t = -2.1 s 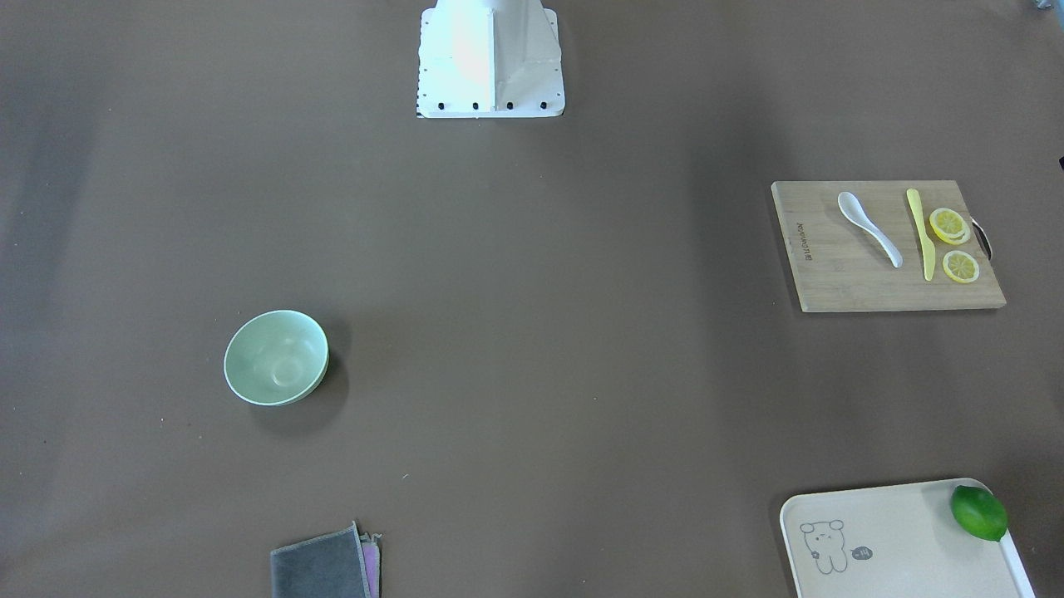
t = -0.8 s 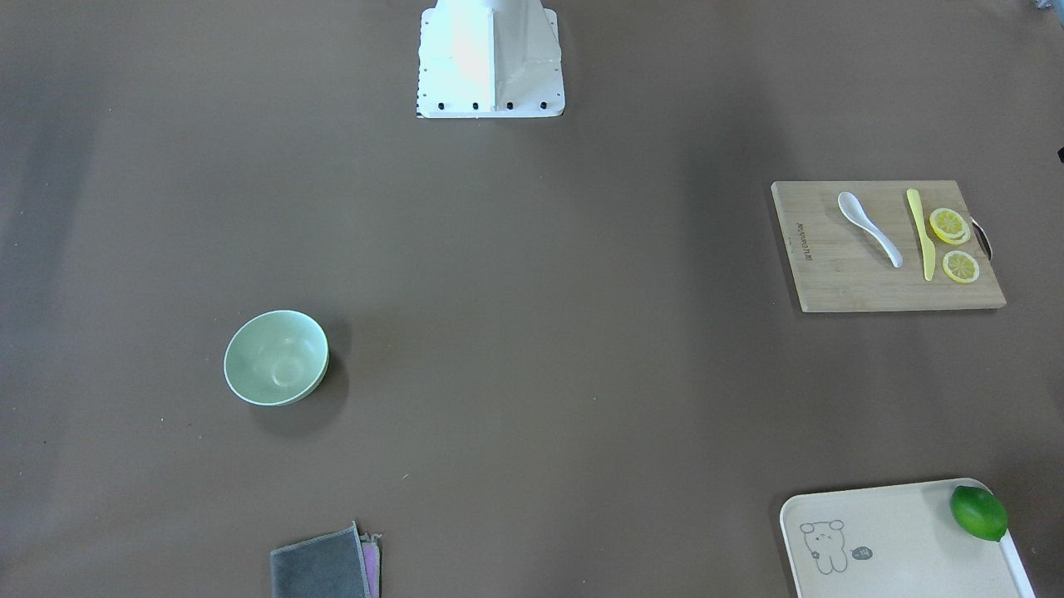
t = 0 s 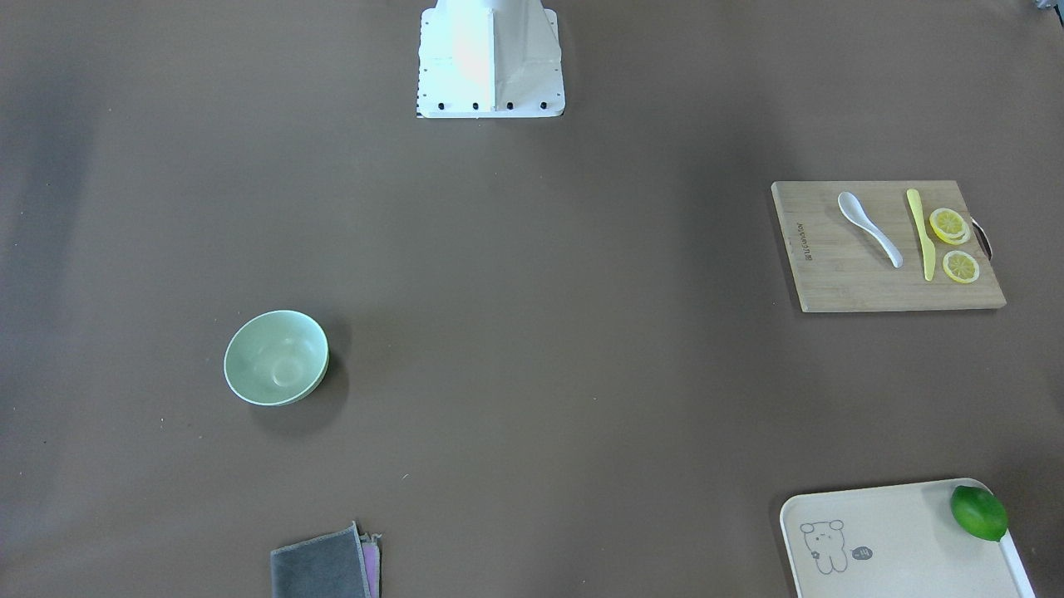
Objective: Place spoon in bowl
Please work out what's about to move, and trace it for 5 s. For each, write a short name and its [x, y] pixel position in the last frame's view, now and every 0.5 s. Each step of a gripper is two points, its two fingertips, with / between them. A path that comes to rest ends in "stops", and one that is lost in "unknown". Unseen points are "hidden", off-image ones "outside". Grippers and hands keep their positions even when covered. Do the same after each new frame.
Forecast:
pale green bowl: [276, 357] [276, 357] [276, 357] [276, 357] [276, 357] [287, 357] [299, 356] [323, 349] [412, 312] [500, 275] [501, 275]
robot's left gripper: outside outside outside/[1039, 224] outside/[1011, 227] outside/[1003, 228] outside/[997, 228] [1061, 257]/[993, 228] [1059, 256]/[991, 227] [1056, 257]/[989, 228] [1051, 258]/[984, 229] [1004, 254]/[947, 233]
robot's right gripper: outside outside [136, 299]/[73, 305] [270, 338]/[217, 335] [277, 349]/[235, 342] [276, 350]/[234, 343] [268, 355]/[229, 348] [284, 352]/[280, 351] [403, 309]/[400, 308] [467, 264]/[460, 262] [450, 268]/[395, 259]

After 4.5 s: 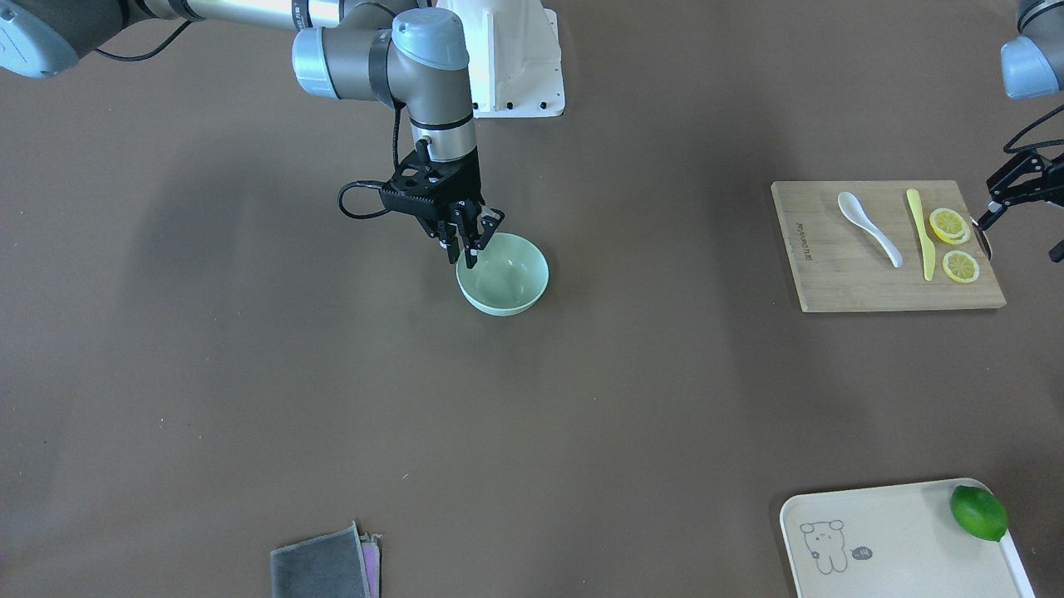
white spoon: [866, 226] [866, 226] [866, 226] [866, 226] [866, 226] [866, 226] [866, 226] [837, 232] [763, 250] [685, 267] [597, 279]
robot's left gripper: [1051, 258]/[984, 229] [1001, 253]/[945, 233] [940, 228]/[897, 228] [938, 218]/[896, 226] [914, 228]/[878, 238] [901, 234]/[866, 244] [894, 240]/[864, 248] [876, 246]/[869, 248] [821, 267]/[814, 269] [672, 291]/[665, 293] [547, 295]/[539, 297]
robot's right gripper: [468, 264]/[459, 262] [448, 268]/[391, 260] [263, 281]/[193, 277] [97, 272]/[16, 278] [6, 260]/outside outside outside outside outside outside outside

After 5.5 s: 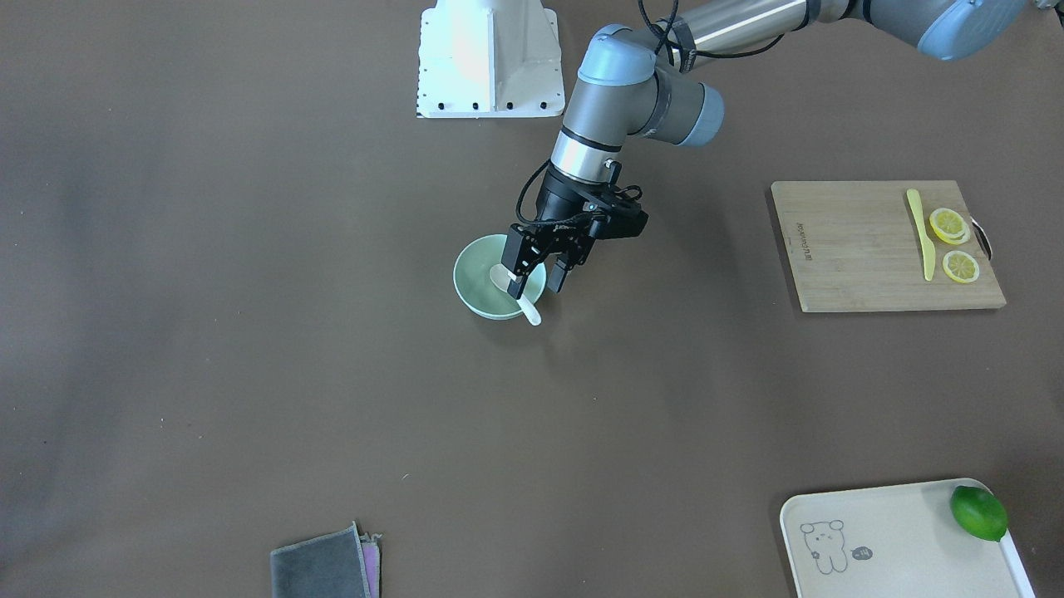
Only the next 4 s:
robot's left gripper: [550, 293]/[518, 298] [626, 252]/[575, 254] [852, 203]/[783, 210] outside/[1007, 181] outside/[1058, 176] outside outside/[1062, 156] outside outside

